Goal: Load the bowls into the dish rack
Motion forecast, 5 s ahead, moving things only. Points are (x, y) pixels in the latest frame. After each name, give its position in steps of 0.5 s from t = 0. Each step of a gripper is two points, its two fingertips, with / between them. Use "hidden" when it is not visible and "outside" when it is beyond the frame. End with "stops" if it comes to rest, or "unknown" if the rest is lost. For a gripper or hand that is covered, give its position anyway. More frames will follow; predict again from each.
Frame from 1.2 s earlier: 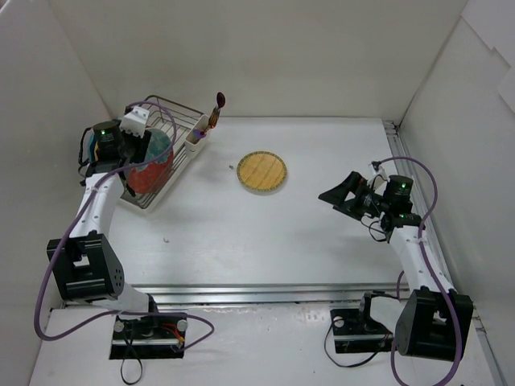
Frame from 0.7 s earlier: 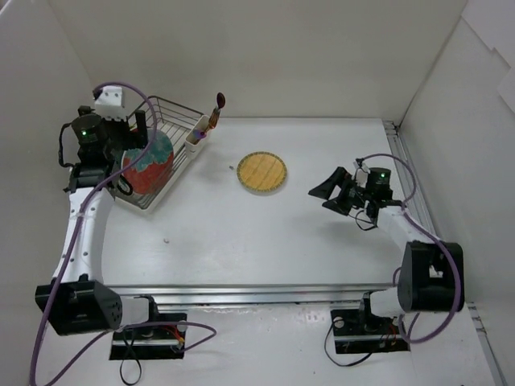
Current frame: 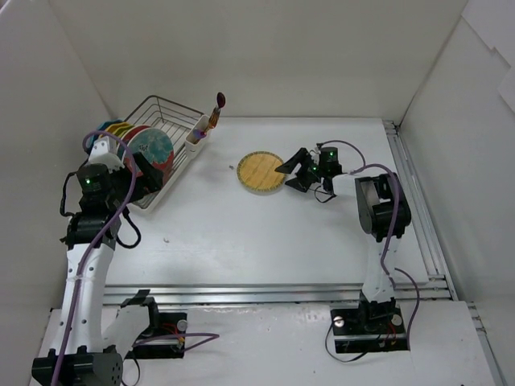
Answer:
round woven bamboo plate: (262, 171) (264, 181) (267, 189) (266, 192) (263, 195) (265, 195) (266, 193) (216, 162) (160, 134) (159, 147) (159, 152)
robot's left gripper: (134, 183)/(160, 172) (144, 183)/(169, 173) (183, 191)/(203, 185) (219, 194)/(236, 190) (237, 195)/(249, 194) (248, 194)/(251, 194) (254, 193)/(255, 193) (202, 152)/(202, 152) (136, 131)/(136, 131) (145, 144)/(145, 144) (150, 150)/(151, 150)
robot's right gripper: (276, 170)/(284, 181) (273, 175)/(273, 175) (284, 194)/(285, 195) (285, 194)/(285, 194) (283, 196)/(284, 196) (284, 196)/(284, 196) (283, 195)/(289, 200) (300, 192)/(310, 197) (301, 203)/(312, 208) (300, 205)/(311, 210) (300, 206)/(311, 212)

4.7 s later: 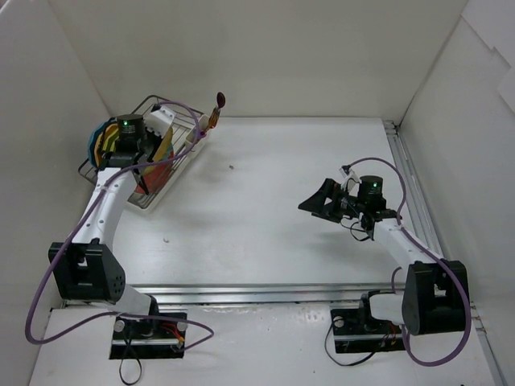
round woven bamboo plate: (159, 150) (159, 154) (159, 153) (160, 157) (162, 161) (163, 159) (163, 159) (159, 160) (159, 165) stops
robot's left gripper: (147, 145)/(147, 145) (144, 148)/(144, 148) (140, 139)/(141, 139) (147, 149)/(147, 149) (151, 156)/(153, 157) (144, 157)/(151, 160) (150, 159)/(150, 159) (146, 159)/(146, 159) (145, 165)/(147, 166) (138, 163)/(154, 168) (126, 150)/(155, 156)

